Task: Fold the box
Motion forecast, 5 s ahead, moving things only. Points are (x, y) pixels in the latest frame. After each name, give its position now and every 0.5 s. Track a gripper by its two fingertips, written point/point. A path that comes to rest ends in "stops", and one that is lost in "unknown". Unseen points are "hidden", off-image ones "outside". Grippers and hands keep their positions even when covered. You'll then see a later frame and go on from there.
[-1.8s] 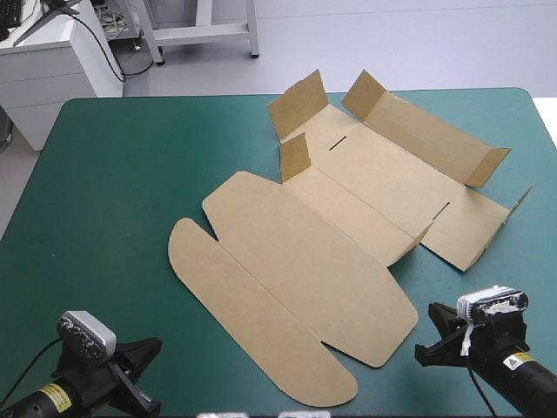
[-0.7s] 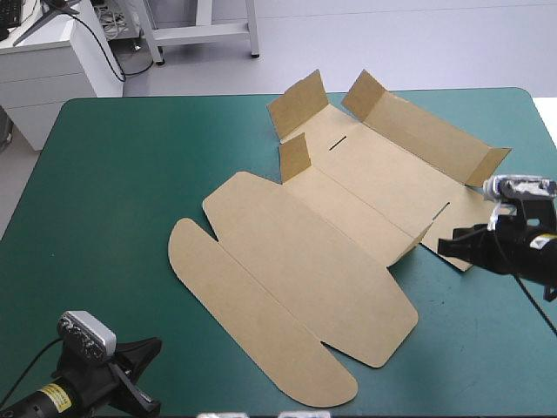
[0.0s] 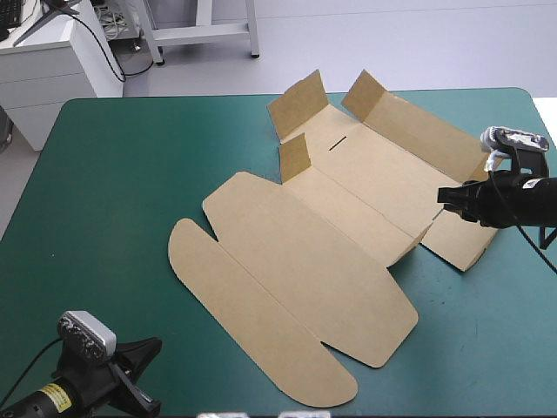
brown cardboard box: (341, 232) (341, 232) (341, 232) (341, 232) (341, 232) (341, 232) (341, 232) (341, 232) (347, 235) (335, 231) (290, 245)
right gripper: (446, 206)/(466, 184) (436, 204)/(457, 179) (424, 213)/(449, 221) (409, 222)/(437, 243) (399, 230)/(426, 250) (401, 229)/(423, 245) (405, 230)/(419, 240) (413, 236)/(416, 239) (421, 222)/(425, 224) (401, 198)/(405, 197) (338, 188)/(341, 186)

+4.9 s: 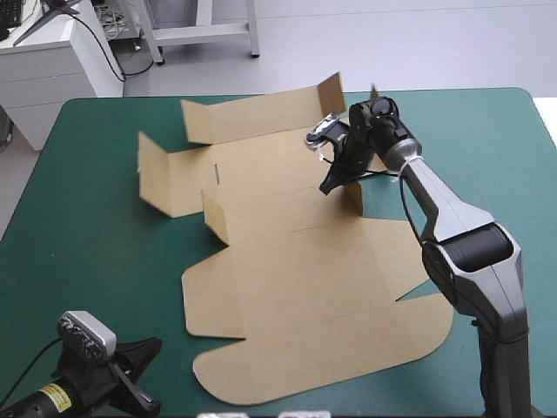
brown cardboard box: (294, 239) (265, 280) (264, 294) (263, 306) stops
left gripper: (158, 340)/(161, 344) (158, 340)/(161, 344) (158, 340)/(161, 344) (158, 340)/(161, 344) (158, 340)/(161, 344) (158, 340)/(161, 344) (158, 340)/(161, 344) (158, 337)/(160, 342) (138, 282)/(140, 286) (119, 227)/(120, 231) (67, 189)/(67, 193)
right gripper: (345, 185)/(348, 182) (300, 210)/(303, 207) (285, 221)/(287, 217) (271, 229)/(273, 225) (267, 229)/(269, 221) (288, 218)/(291, 199) (382, 205)/(388, 189) (473, 193)/(480, 180) (473, 219)/(479, 209) (473, 246)/(477, 239) (473, 265)/(476, 259)

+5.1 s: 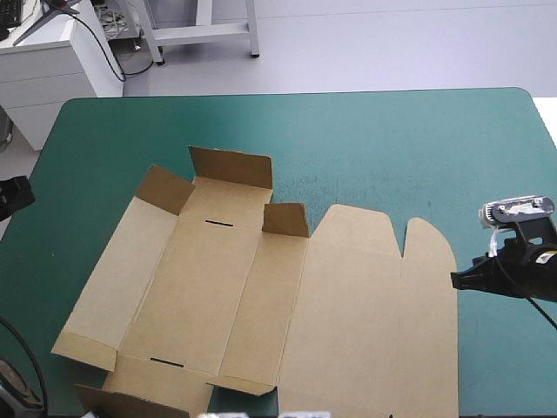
brown cardboard box: (266, 306) (266, 306) (266, 306) (266, 306) (266, 306) (267, 306) (275, 305) (283, 304) (286, 288) (315, 277) (325, 283)
left gripper: (28, 190)/(28, 194) (26, 216)/(27, 220) (44, 212)/(45, 217) (75, 253)/(75, 258) (100, 277)/(98, 284) (124, 289)/(113, 297) (141, 305)/(128, 311) (140, 308)/(135, 312) (150, 260)/(146, 262) (207, 187)/(204, 185) (263, 177)/(262, 173)
right gripper: (473, 265)/(476, 259) (473, 263)/(476, 258) (472, 260)/(476, 255) (469, 260)/(472, 255) (466, 260)/(470, 255) (466, 260)/(469, 255) (464, 259)/(468, 254) (463, 259)/(466, 253) (463, 259)/(466, 253) (462, 260)/(465, 255) (460, 264)/(464, 259)

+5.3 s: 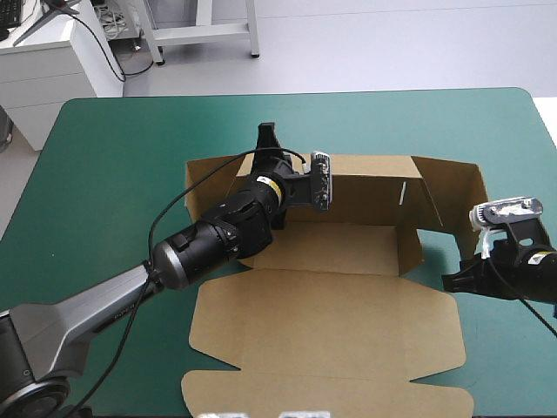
brown cardboard box: (332, 287) (343, 285) (350, 284) (351, 284) (352, 284) (352, 283) (352, 283) (352, 283) (349, 283) (341, 285) (339, 285)
left gripper: (300, 170)/(300, 165) (305, 172)/(305, 168) (313, 181)/(313, 176) (316, 184)/(316, 180) (317, 186)/(317, 182) (314, 188)/(314, 184) stops
right gripper: (460, 266)/(463, 261) (458, 266)/(461, 261) (451, 268)/(456, 260) (437, 267)/(450, 255) (422, 265)/(446, 251) (439, 214)/(462, 197) (457, 159)/(477, 139) (454, 153)/(470, 132) (449, 175)/(463, 155) (439, 209)/(452, 190) (429, 219)/(445, 199)

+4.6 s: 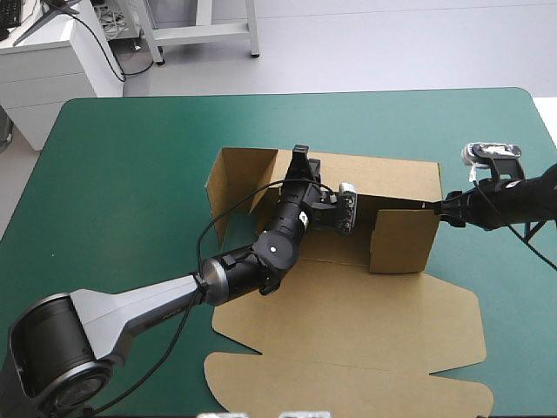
brown cardboard box: (339, 285) (339, 285) (339, 285) (339, 285) (339, 285) (341, 285) (340, 283) (342, 287) (331, 289) (316, 292) (307, 290)
left gripper: (312, 188)/(312, 184) (312, 188)/(312, 184) (312, 188)/(312, 184) (312, 188)/(312, 184) (312, 188)/(312, 184) (313, 192)/(315, 181) (317, 215)/(327, 168) (323, 215)/(335, 160) (237, 179)/(226, 143) (131, 137)/(92, 124) (110, 146)/(67, 136)
right gripper: (438, 214)/(451, 194) (427, 219)/(444, 200) (417, 224)/(437, 206) (411, 225)/(432, 209) (412, 219)/(430, 208) (418, 209)/(430, 204) (425, 204)/(432, 200) (404, 184)/(410, 180) (393, 185)/(399, 181) (384, 190)/(390, 186) (370, 199)/(377, 195)

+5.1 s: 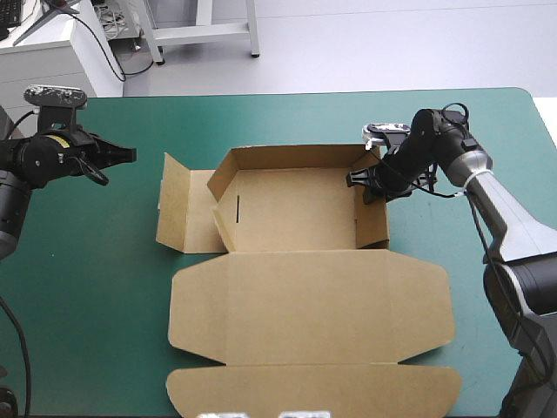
brown cardboard box: (305, 289) (306, 282) (300, 280) (300, 280) (300, 280) (300, 280) (304, 258) (310, 224) (311, 209) (299, 216) (283, 244)
left gripper: (117, 157)/(77, 145) (118, 156)/(78, 145) (117, 162)/(78, 151) (94, 165)/(54, 152) (95, 167)/(55, 154) (95, 169)/(56, 155) (104, 170)/(68, 156) (117, 171)/(85, 157) (151, 155)/(134, 146) (185, 131)/(184, 127) (187, 134)/(186, 128)
right gripper: (365, 202)/(372, 198) (354, 192)/(378, 181) (358, 174)/(388, 170) (397, 142)/(412, 114) (381, 165)/(398, 147) (365, 189)/(384, 180) (370, 181)/(385, 176) (386, 154)/(396, 151) (391, 138)/(398, 135) (372, 143)/(379, 140) (339, 152)/(346, 149)

